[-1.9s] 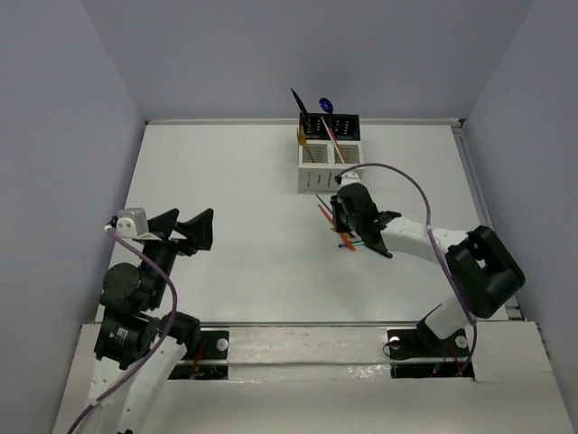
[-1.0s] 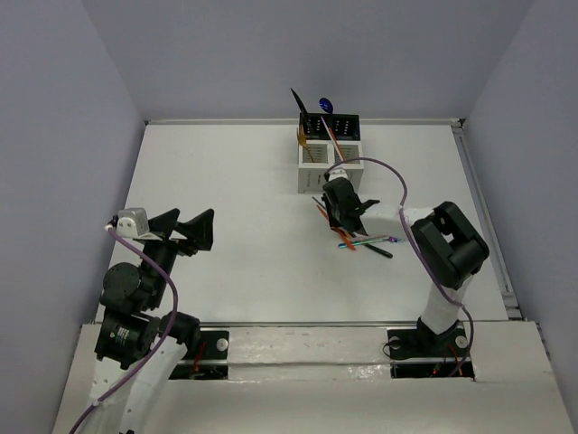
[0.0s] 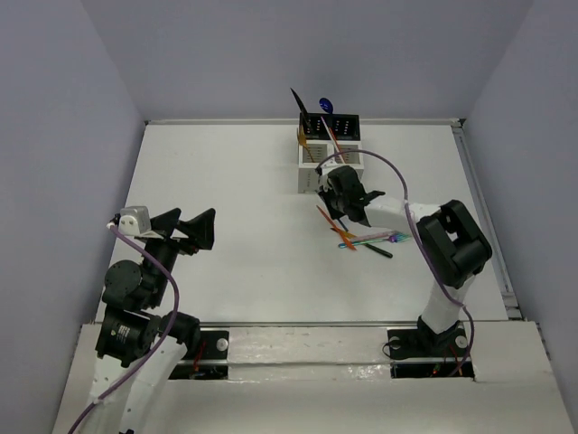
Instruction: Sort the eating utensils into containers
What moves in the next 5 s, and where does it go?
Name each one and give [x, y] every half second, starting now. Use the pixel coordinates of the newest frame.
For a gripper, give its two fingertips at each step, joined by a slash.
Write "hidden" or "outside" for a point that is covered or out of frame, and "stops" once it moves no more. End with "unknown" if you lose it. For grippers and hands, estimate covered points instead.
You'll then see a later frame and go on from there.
dark chopstick: [331, 209] [325, 209] [327, 150] [359, 112] [350, 118] [348, 132] [338, 142] stops
right gripper: [333, 218]/[339, 215] [330, 216]/[335, 213] [337, 177]/[341, 175] [358, 137]/[360, 135] [350, 143]/[352, 138] [349, 155]/[350, 148] [350, 157]/[350, 138] [329, 205]/[326, 192] [331, 223]/[328, 212] [333, 228]/[336, 221] [334, 231]/[342, 227]

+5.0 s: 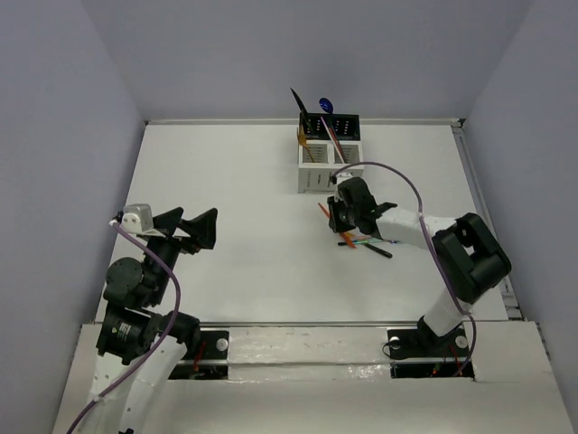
orange plastic knife: [337, 226] [335, 225] [302, 240] [291, 252] [289, 254] [288, 254] [289, 247] [285, 240] stops
right gripper: [334, 231]/[342, 227] [332, 228]/[339, 225] [302, 243]/[307, 239] [293, 258]/[300, 252] [290, 279]/[284, 266] [286, 286]/[276, 269] [281, 261]/[291, 258] [275, 247]/[289, 244] [281, 247]/[290, 244] [279, 253]/[287, 251] [285, 255]/[293, 251]

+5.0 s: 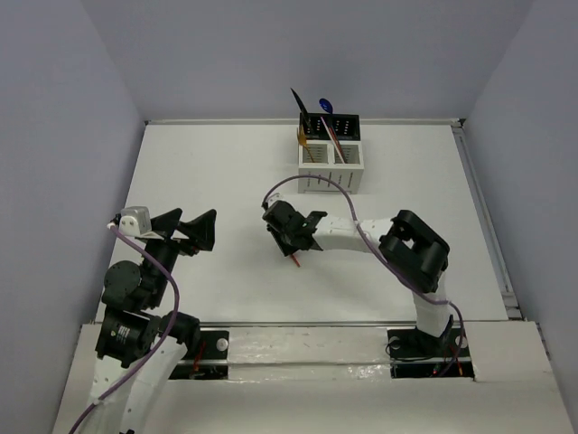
orange plastic knife: [282, 242] [280, 243] [286, 175] [302, 108] [306, 85] [307, 84] [311, 101] [312, 118] stops
right gripper: [285, 255]/[293, 251] [284, 252]/[289, 249] [290, 195]/[296, 193] [304, 140]/[311, 140] [309, 115]/[315, 114] [310, 111]/[315, 110] [311, 120]/[318, 119] [318, 130]/[327, 126] [353, 172]/[350, 156] [382, 226]/[377, 217] [377, 241]/[370, 233]

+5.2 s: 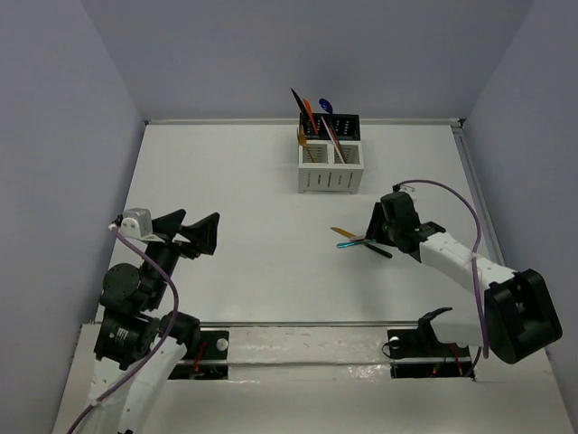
gold knife with dark handle: [361, 242] [361, 242] [359, 243] [356, 244] [354, 241] [342, 245] [321, 251] [302, 202] [288, 120] [289, 99] [293, 96]
iridescent fork: [373, 241] [372, 241] [370, 241] [368, 241] [366, 241] [362, 240] stops
right gripper: [377, 243]/[366, 237] [376, 250]/[362, 241] [371, 255]/[355, 247] [362, 259]/[345, 254] [359, 256]/[347, 253] [348, 257]/[341, 255] [326, 261]/[321, 257] [307, 222]/[306, 219] [294, 155]/[298, 154] [296, 134]/[302, 133] [301, 128]/[307, 127]

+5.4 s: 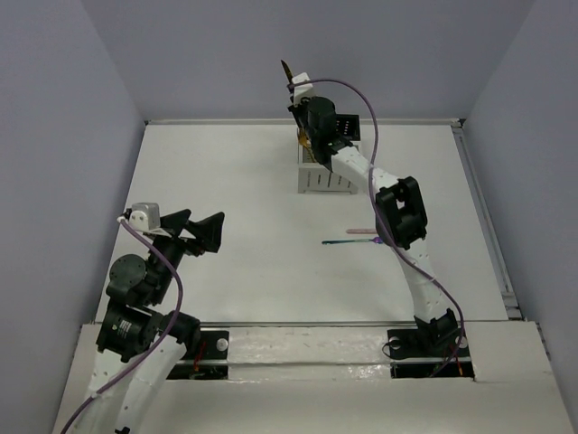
gold knife with dark handle: [296, 94] [299, 93] [300, 100] [304, 116] stops
right gripper: [305, 123]/[311, 121] [307, 122]/[312, 120] [306, 125]/[313, 123] [304, 126]/[316, 124] [312, 128]/[322, 126] [349, 181]/[346, 165] [372, 241]/[362, 232] [370, 250]/[359, 241] [366, 249]/[356, 240] [364, 247]/[356, 240] [362, 249]/[356, 243]

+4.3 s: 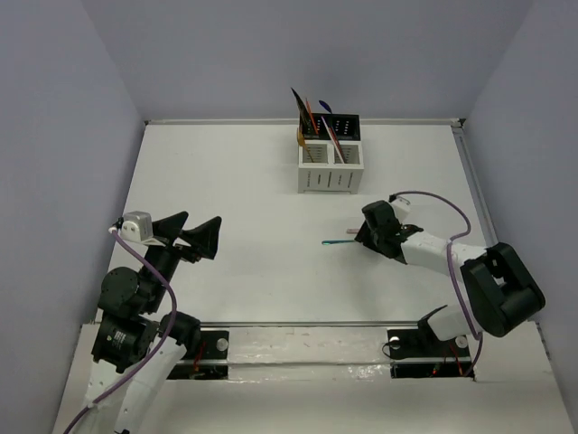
iridescent fork: [359, 241] [359, 244] [359, 247] [352, 255] [346, 251] [340, 231] [334, 212] [304, 135] [303, 114] [306, 130] [307, 145]
right gripper: [365, 247]/[356, 239] [363, 248]/[356, 242] [360, 249]/[357, 245] [354, 257]/[349, 253] [347, 255]/[341, 251] [342, 238]/[337, 236] [337, 222]/[332, 220] [308, 150]/[303, 149] [308, 131]/[302, 130] [310, 137]/[302, 136] [323, 161]/[312, 158]

